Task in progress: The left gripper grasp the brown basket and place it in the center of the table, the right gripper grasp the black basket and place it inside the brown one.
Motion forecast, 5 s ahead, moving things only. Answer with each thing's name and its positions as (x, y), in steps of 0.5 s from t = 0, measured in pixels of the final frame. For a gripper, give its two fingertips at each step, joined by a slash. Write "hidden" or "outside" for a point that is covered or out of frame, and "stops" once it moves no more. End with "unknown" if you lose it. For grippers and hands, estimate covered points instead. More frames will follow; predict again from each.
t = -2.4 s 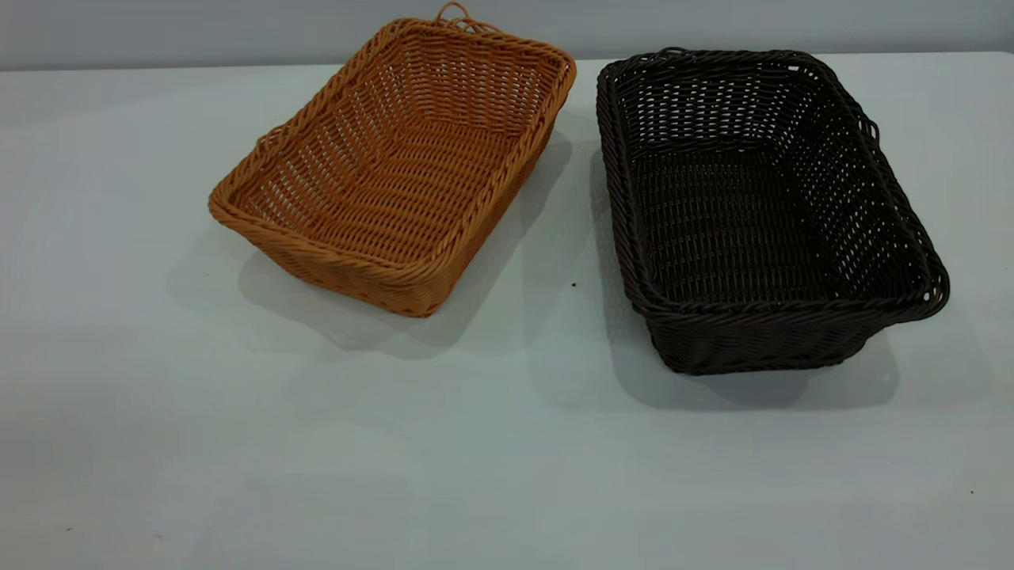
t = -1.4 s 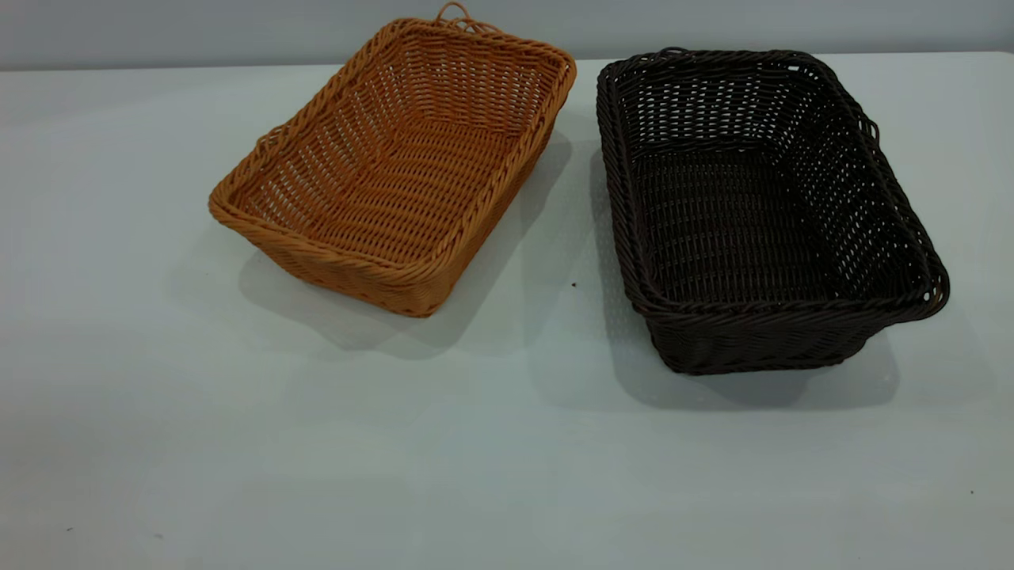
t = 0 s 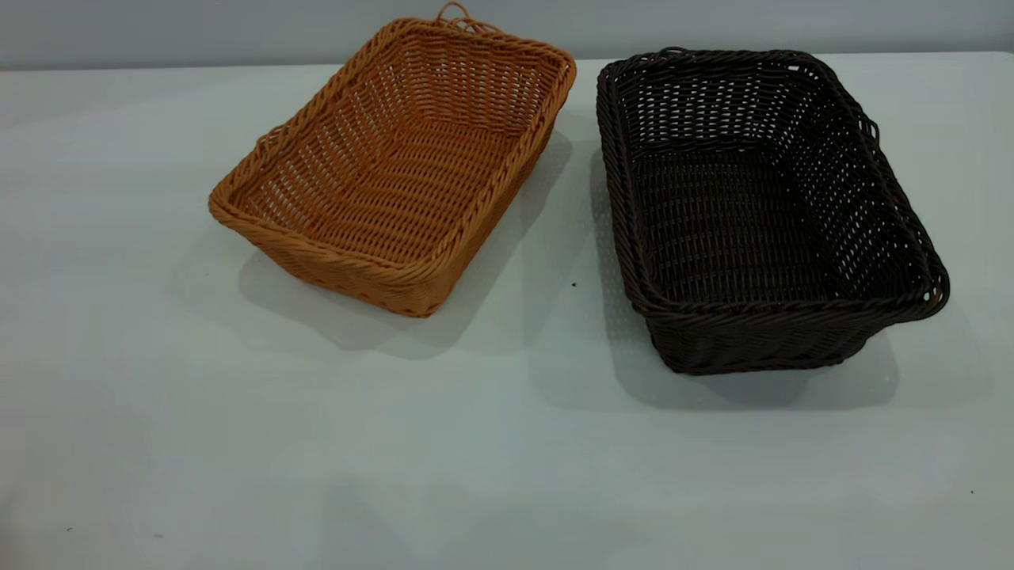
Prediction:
brown wicker basket: (396, 171) (396, 171) (396, 171) (398, 171) (403, 162) (380, 105) (375, 73) (399, 101) (423, 130) (450, 160) (493, 203)
black wicker basket: (760, 211) (760, 211) (760, 211) (760, 211) (760, 211) (760, 211) (779, 195) (857, 131) (936, 67) (996, 16) (986, 14)
left gripper: outside outside (219, 52)/(287, 71) (293, 117)/(347, 135) (320, 140)/(341, 153) (292, 55)/(307, 64) (289, 14)/(302, 22) (325, 30)/(336, 40) (361, 47)/(371, 58) (398, 57)/(408, 70) (437, 40)/(452, 59)
right gripper: outside outside outside outside outside (885, 200)/(977, 291) (772, 228)/(844, 344) outside outside outside outside

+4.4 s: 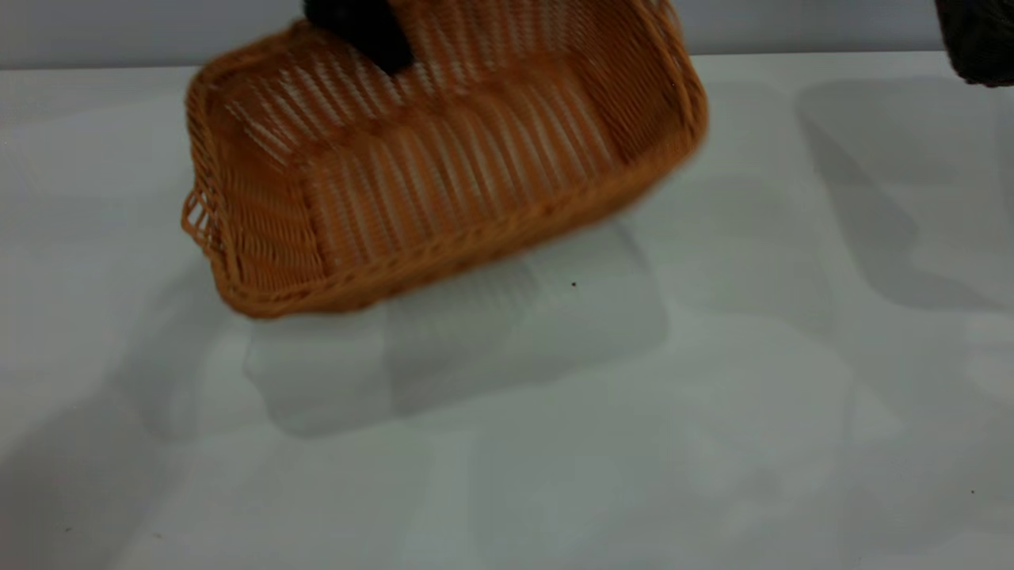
brown wicker basket: (442, 152) (484, 194) (526, 236) (543, 253) (543, 254) (540, 258) (537, 262) (524, 268) stops
black wicker basket: (998, 16) (988, 15) (978, 13) (823, 34) (604, 72) (565, 127) (526, 182) (516, 205) (524, 212) stops
left gripper: (390, 60)/(399, 73) (429, 43)/(443, 61) (469, 26)/(488, 49) outside outside outside outside outside outside outside outside
right gripper: outside outside outside outside (809, 116)/(839, 121) (764, 165)/(794, 168) (720, 215)/(748, 215) (696, 231)/(746, 237) (680, 226)/(764, 241) outside outside

